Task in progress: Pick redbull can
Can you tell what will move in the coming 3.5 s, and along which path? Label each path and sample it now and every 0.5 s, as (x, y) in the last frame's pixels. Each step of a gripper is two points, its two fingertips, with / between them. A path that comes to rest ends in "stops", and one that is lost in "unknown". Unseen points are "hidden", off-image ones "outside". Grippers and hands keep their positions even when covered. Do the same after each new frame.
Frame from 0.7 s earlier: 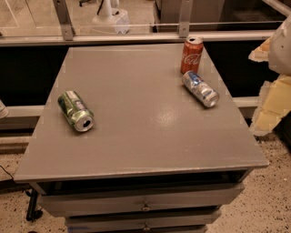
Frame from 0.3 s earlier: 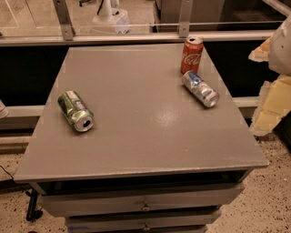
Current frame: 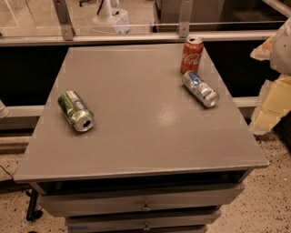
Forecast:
silver and blue Red Bull can: (200, 89) (200, 89) (200, 89) (200, 89) (200, 89) (199, 88) (194, 83) (189, 79)
robot gripper: (257, 131)/(253, 56) (242, 127)/(252, 60) (224, 119)/(246, 63) (208, 111)/(236, 67) (199, 108)/(224, 76) (193, 103)/(212, 83) (192, 96)/(206, 80) (191, 91)/(203, 76)

